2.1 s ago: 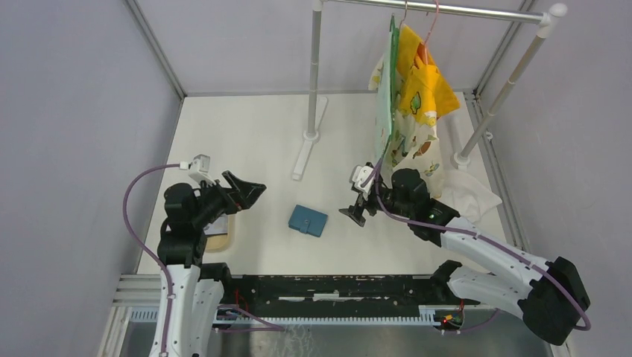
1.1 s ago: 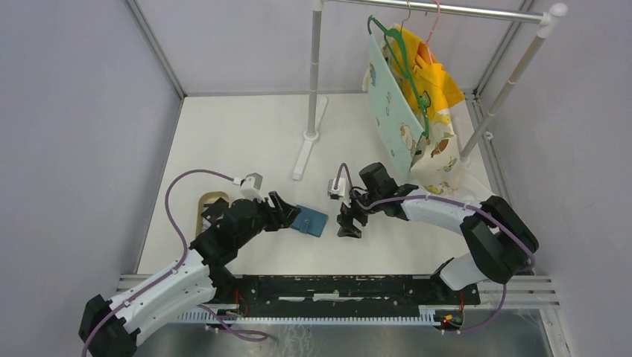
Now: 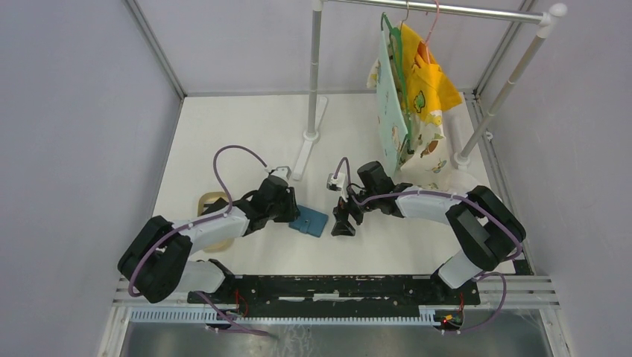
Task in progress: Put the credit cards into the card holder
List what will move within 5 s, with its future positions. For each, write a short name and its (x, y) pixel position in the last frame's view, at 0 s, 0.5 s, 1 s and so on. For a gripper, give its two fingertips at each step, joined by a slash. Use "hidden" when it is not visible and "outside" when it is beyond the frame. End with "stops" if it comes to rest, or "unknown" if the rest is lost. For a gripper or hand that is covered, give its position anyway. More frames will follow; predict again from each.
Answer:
blue card holder: (308, 221) (323, 222) (330, 224) (329, 222) (332, 224) (332, 216) (332, 209) (335, 210) (338, 204) (340, 194) (340, 191)
robot's left gripper: (293, 213)/(299, 213) (309, 213)/(309, 213) (318, 213)/(318, 213) (319, 206)/(319, 206) (317, 199)/(321, 200) (301, 203)/(317, 206) (316, 203)/(325, 206) (329, 206)/(329, 206) (334, 204)/(335, 204) (307, 188)/(317, 189) (314, 196)/(337, 196)
robot's right gripper: (333, 232)/(337, 213) (338, 230)/(342, 210) (339, 226)/(343, 210) (337, 226)/(340, 216) (342, 221)/(342, 221) (343, 210)/(343, 210) (343, 208)/(343, 208) (342, 226)/(340, 209) (338, 225)/(338, 224) (340, 209)/(341, 208) (342, 207)/(342, 206)

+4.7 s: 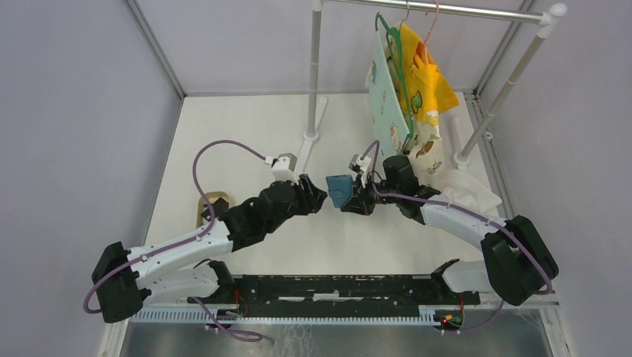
blue card holder: (341, 190) (339, 192) (340, 192) (342, 192) (342, 193) (339, 196) (337, 201) (337, 207) (342, 217) (348, 232) (342, 229)
robot's left gripper: (313, 193)/(325, 193) (316, 196)/(337, 196) (328, 195)/(345, 195) (333, 196)/(346, 196) (337, 196)/(337, 196) (324, 198)/(324, 198) (329, 210)/(329, 210) (330, 216)/(330, 216) (337, 218)/(337, 218) (339, 221)/(339, 221) (335, 218)/(335, 218)
robot's right gripper: (342, 207)/(342, 206) (341, 208)/(342, 207) (341, 209)/(342, 208) (341, 211)/(342, 210) (340, 211)/(341, 210) (341, 212)/(342, 211) (342, 216)/(342, 215) (341, 219)/(341, 218) stops

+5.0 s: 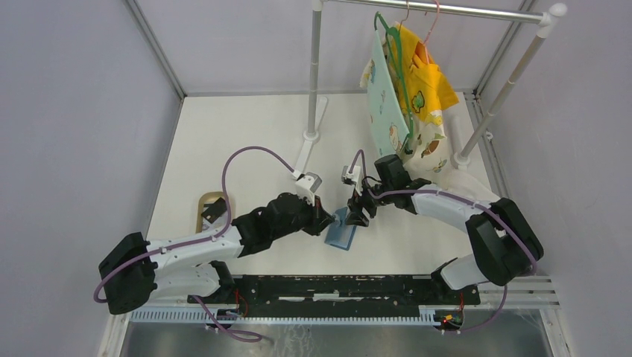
blue card holder: (342, 229) (336, 224) (330, 225) (334, 225) (345, 224) (346, 224) (350, 223) (354, 223) (355, 223) stops
robot's left gripper: (333, 218)/(333, 218) (305, 220)/(305, 220) (296, 226)/(296, 226) (303, 231)/(303, 231) (317, 231)/(318, 231) (313, 221)/(324, 223) (330, 227)/(330, 227) (327, 226)/(327, 226) (329, 227)/(329, 227) (334, 227)/(334, 227) (334, 228)/(334, 228)
robot's right gripper: (345, 221)/(349, 205) (342, 223)/(345, 212) (341, 220)/(343, 215) (338, 218)/(339, 209) (334, 226)/(335, 224) (334, 226)/(336, 223) (339, 222)/(340, 218) (353, 216)/(352, 207) (369, 245)/(357, 225) (366, 241)/(356, 222) (366, 232)/(358, 214)

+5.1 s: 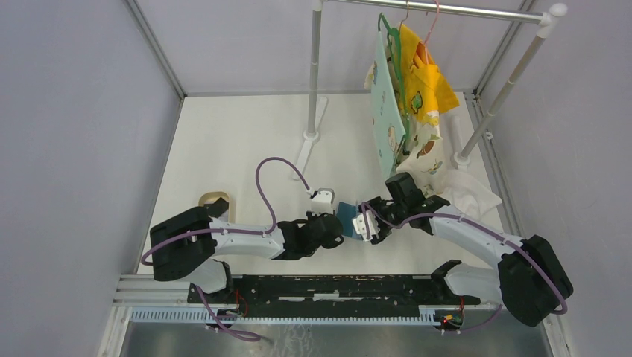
tan oval tray: (213, 221) (213, 221) (213, 221) (213, 221) (213, 221) (213, 221) (214, 221) (217, 223) (250, 208) (260, 201) (261, 200)
black credit card: (215, 209) (215, 209) (215, 209) (215, 209) (215, 209) (215, 209) hidden hidden (251, 196) (261, 191) (262, 190)
silver credit card: (213, 221) (213, 221) (213, 221) (213, 221) (213, 221) (213, 221) hidden (217, 222) (250, 209) (260, 203) (261, 202)
robot's left gripper: (334, 228)/(334, 228) (334, 229)/(334, 229) (335, 229)/(335, 229) (334, 228)/(334, 228) (331, 223)/(331, 223) (273, 208)/(288, 205) (215, 205)/(237, 189) (225, 210)/(243, 197) (262, 193)/(268, 189) (276, 182)/(284, 178) (253, 185)/(260, 182)
robot's right gripper: (365, 230)/(358, 212) (360, 223)/(357, 208) (352, 227)/(351, 214) (347, 234)/(346, 221) (345, 230)/(345, 228) (346, 222)/(347, 221) stops

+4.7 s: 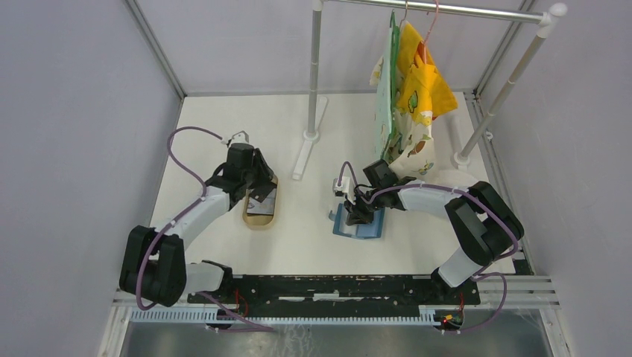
tan oval tray: (261, 200) (261, 200) (261, 200) (273, 202) (284, 202) stops
silver credit card: (261, 202) (261, 202) (261, 202) (274, 204) (285, 206) (287, 206) (287, 206) (287, 206) (287, 206) stops
robot's left gripper: (263, 176)/(271, 172) (251, 191)/(263, 188) (252, 197)/(268, 193) (281, 205)/(296, 201) (295, 193)/(298, 192) (290, 191)/(299, 189) (276, 192)/(288, 193) (280, 194)/(290, 196) (276, 194)/(285, 195) stops

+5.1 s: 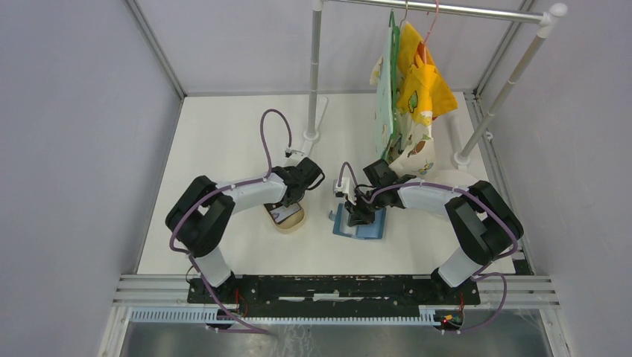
black credit card: hidden hidden hidden hidden hidden hidden hidden (315, 204) (323, 205) (334, 207) (346, 219)
robot's left gripper: (271, 193)/(279, 195) (269, 193)/(275, 194) (267, 195)/(270, 195) (262, 200)/(265, 201) (263, 201)/(263, 201) (264, 200)/(264, 200) (267, 195)/(267, 195) (304, 201)/(304, 201) (319, 203)/(319, 203) (330, 205)/(330, 205) (343, 218)/(343, 218)
robot's right gripper: (349, 224)/(349, 223) (349, 224)/(349, 223) (349, 224)/(349, 223) (349, 224)/(349, 223) (349, 224)/(349, 223) (349, 224)/(349, 223) (349, 224)/(349, 223) (349, 225)/(349, 223) (350, 224)/(350, 221) (351, 216)/(352, 214) (356, 210)/(356, 210)

